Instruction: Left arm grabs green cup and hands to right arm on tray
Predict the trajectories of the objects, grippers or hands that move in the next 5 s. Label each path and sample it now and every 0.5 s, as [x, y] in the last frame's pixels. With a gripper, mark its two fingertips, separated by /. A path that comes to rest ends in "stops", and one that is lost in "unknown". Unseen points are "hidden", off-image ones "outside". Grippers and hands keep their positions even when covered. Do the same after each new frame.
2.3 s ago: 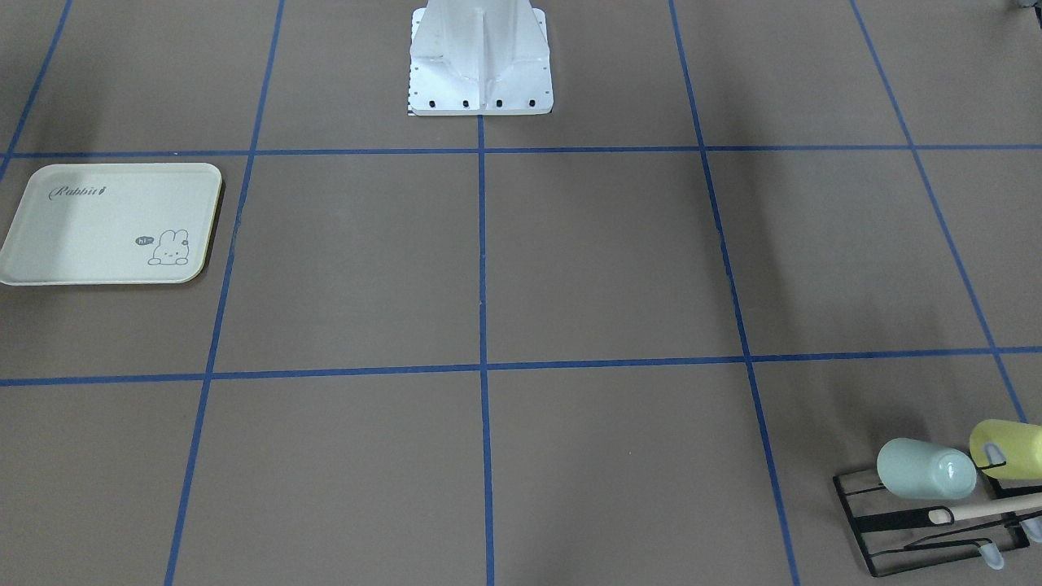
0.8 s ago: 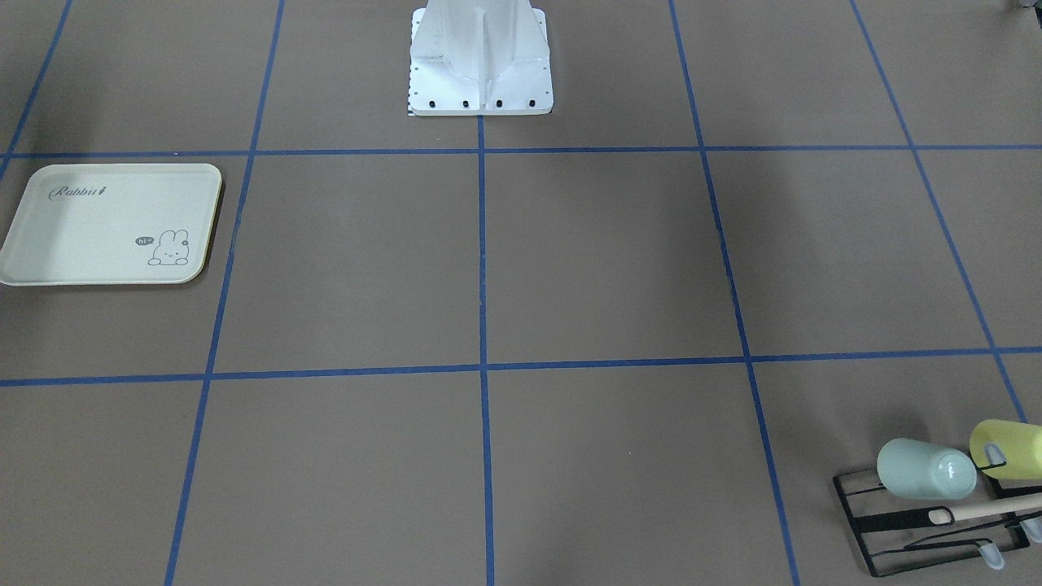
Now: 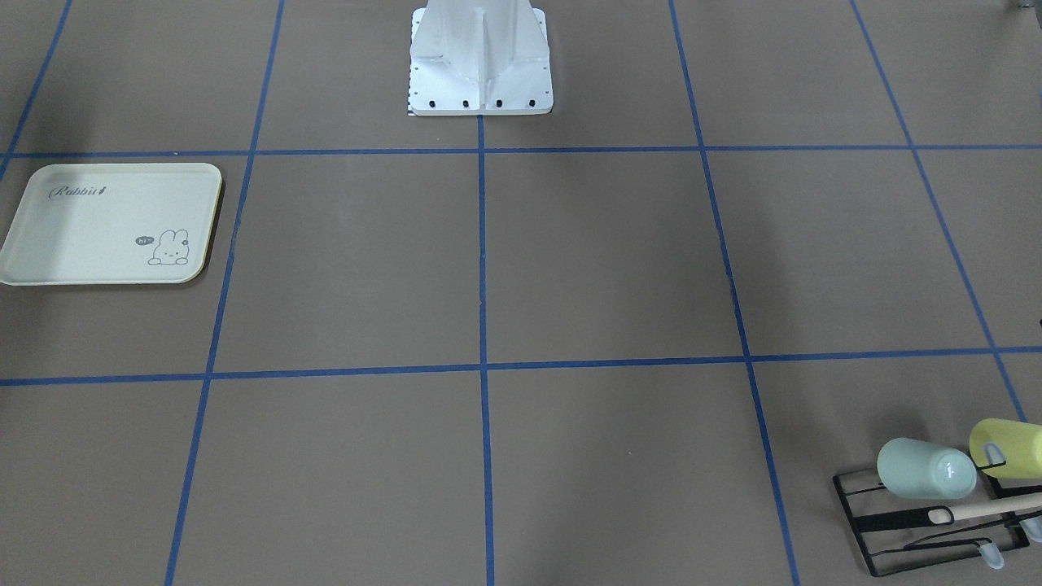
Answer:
pale green cup: [926, 469] [926, 469] [926, 469] [926, 469] [926, 469] [926, 471] [926, 472] [926, 472] [931, 474] [944, 480] [964, 476]
robot's left gripper: outside outside/[1002, 409] [1004, 464]/[924, 441] [986, 478]/[909, 456] [982, 484]/[903, 462] [970, 482]/[894, 461] [970, 483]/[897, 463] [971, 486]/[898, 467] [963, 486]/[902, 470] [971, 491]/[915, 476] [988, 493]/[930, 476]

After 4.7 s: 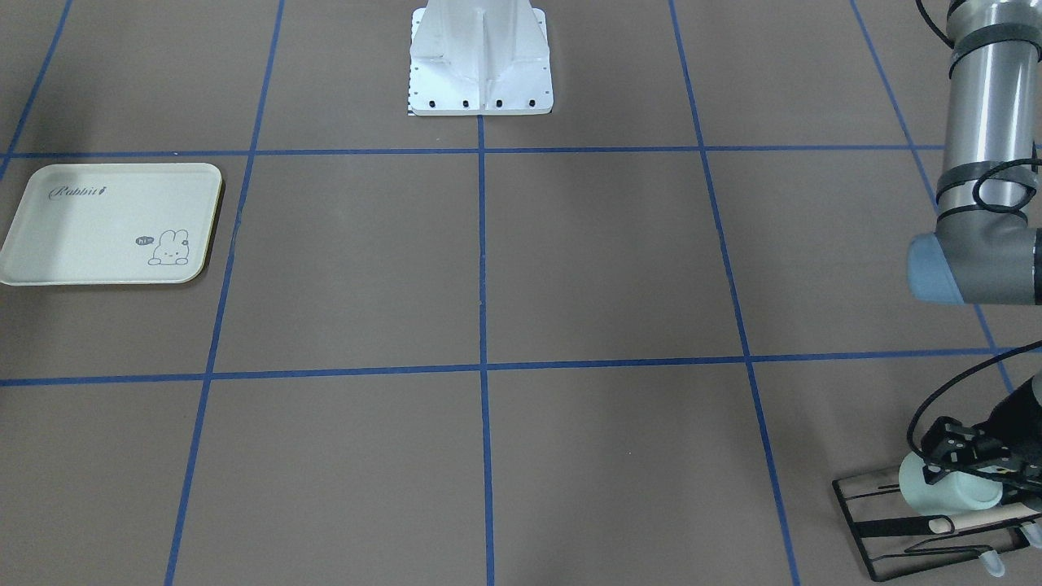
pale green cup: [949, 482] [972, 473] [995, 465] [979, 451] [927, 434] [851, 392] [758, 335] [674, 264] [607, 171] [539, 79] [496, 20]
robot's left gripper: [981, 495]/[924, 479] [982, 485]/[925, 467] [1020, 471]/[963, 451] outside/[1001, 450] [978, 442]/[927, 430] [883, 414]/[842, 406] [781, 349]/[745, 340] [704, 282]/[673, 269] [619, 196]/[588, 177] [541, 70]/[508, 37] [524, 34]/outside
robot's right gripper: outside outside outside outside outside outside outside outside [77, 116]/[75, 177] [197, 76]/[206, 152] [297, 3]/[318, 90]

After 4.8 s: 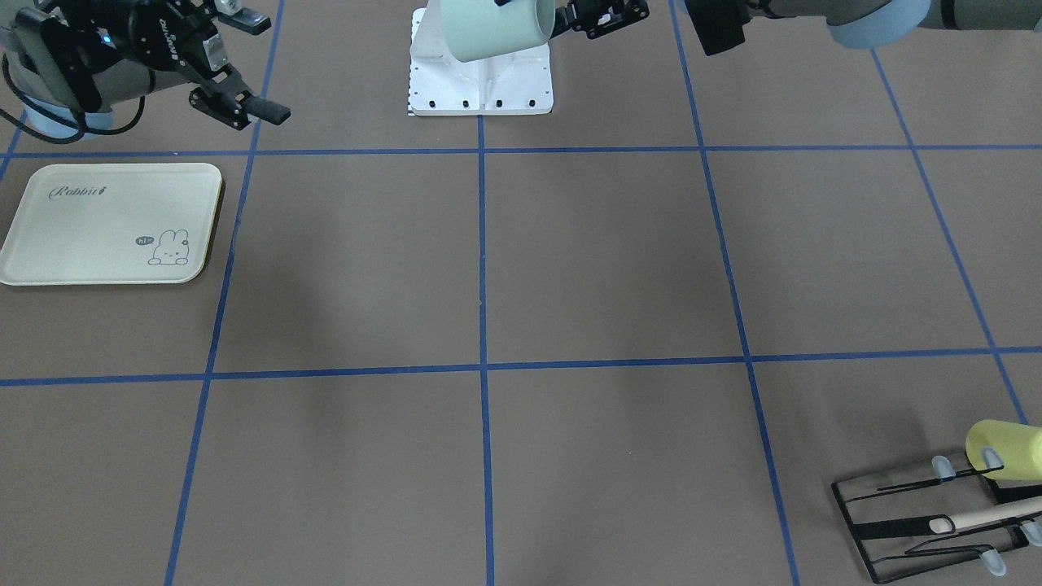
pale green cup: [497, 21] [494, 18] [491, 15] [489, 11] [485, 9] [482, 6] [479, 4] stops
robot's left gripper: [528, 39]/[494, 3] [523, 33]/outside [522, 32]/outside [519, 31]/outside [517, 29]/outside [511, 24]/outside [508, 8]/outside stops
robot's right gripper: [264, 32]/[282, 115] outside/[362, 55] outside/[402, 27] outside/[434, 8] outside/[440, 3] outside outside outside outside outside outside

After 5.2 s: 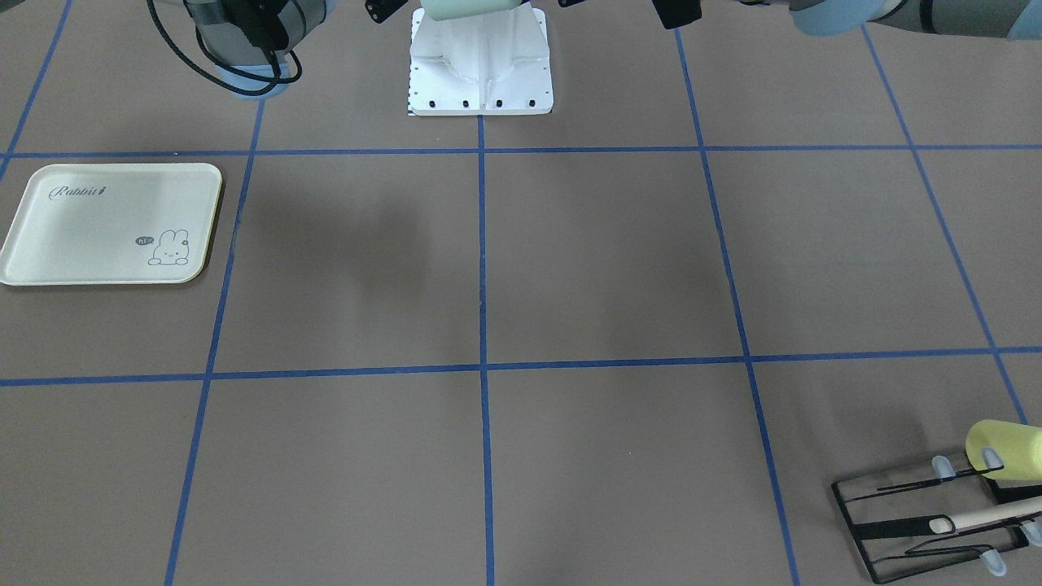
pale green cup: [472, 2] [467, 2] [460, 7] [430, 50] [400, 93] [326, 153] [224, 223] [140, 258] [64, 277] [23, 277] [20, 251]
robot's left gripper: [501, 3]/outside outside [507, 12]/outside [525, 30]/outside [538, 41]/outside [578, 88]/[530, 28] [675, 178]/[618, 134] [823, 254]/[755, 223] [977, 271]/[899, 246] outside/[1002, 231] outside
robot's right gripper: outside outside outside outside [381, 40]/[381, 44] [335, 146]/[334, 149] [230, 211]/[228, 213] [132, 248]/[129, 249] [71, 262]/[68, 263] [26, 264]/[23, 264] [23, 247]/[20, 248]

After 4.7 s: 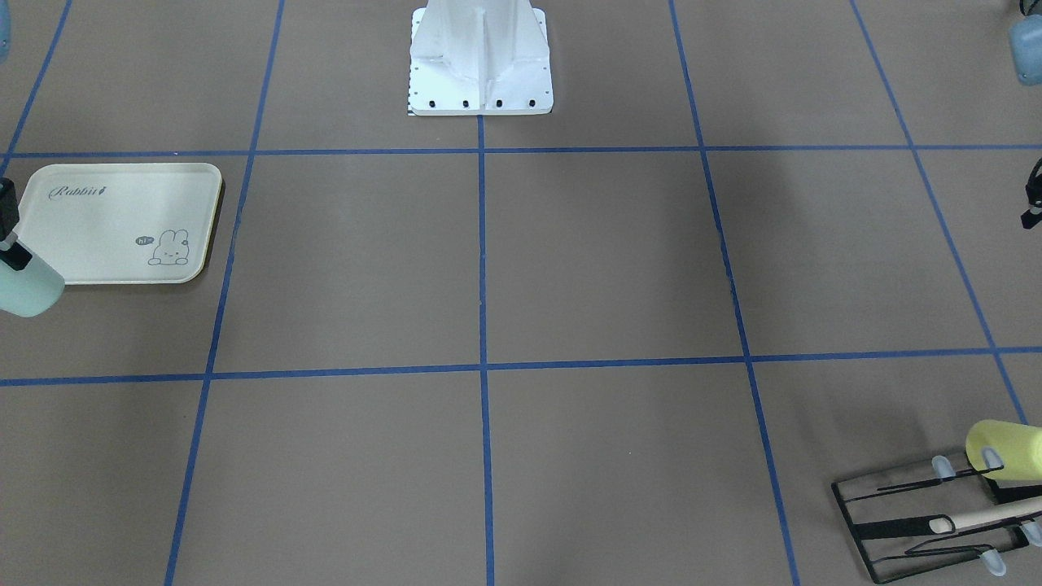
pale green cup: [13, 275] [24, 238] [39, 209] [62, 196] [85, 184] [104, 193] [117, 210] stops
robot's left gripper: outside/[1023, 228] outside stops
robot's right gripper: [22, 261]/[19, 261] [27, 231]/[24, 232] [44, 189]/[41, 190] [91, 183]/[88, 183] [129, 186]/[126, 186] [134, 204]/[131, 203] [142, 208]/[121, 207] [135, 196]/[72, 195] [39, 200]/outside outside outside

